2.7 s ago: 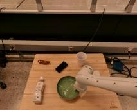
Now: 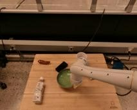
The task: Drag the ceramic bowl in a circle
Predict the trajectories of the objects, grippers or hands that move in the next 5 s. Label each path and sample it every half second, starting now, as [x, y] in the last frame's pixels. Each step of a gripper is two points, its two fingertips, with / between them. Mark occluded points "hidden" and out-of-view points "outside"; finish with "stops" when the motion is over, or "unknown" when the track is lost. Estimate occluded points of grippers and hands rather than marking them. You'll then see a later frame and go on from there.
green ceramic bowl: [67, 79] [65, 79] [68, 79] [73, 81] [76, 87] [73, 92] [63, 92] [59, 88] [61, 81] [69, 78] [74, 81]
robot's right gripper: [74, 87]/[73, 87] [72, 88]/[72, 87] [74, 88]/[73, 87] [82, 90]/[81, 89] [84, 99]/[83, 97] [81, 106]/[81, 104] [70, 105]/[69, 104] [66, 97]/[65, 97] [70, 88]/[69, 87] [79, 86]/[78, 85] [83, 91]/[82, 90]

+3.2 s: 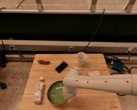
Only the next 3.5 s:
green ceramic bowl: [59, 93] [59, 85] [64, 79] [72, 78] [75, 84] [72, 88] [66, 91] [63, 93]
robot's right gripper: [68, 103]/[67, 102] [67, 93]/[66, 92] [73, 86]/[72, 85] [81, 87]/[80, 86] [84, 96]/[83, 95] [85, 104]/[84, 103] [76, 105]/[75, 104] [70, 100]/[69, 99]

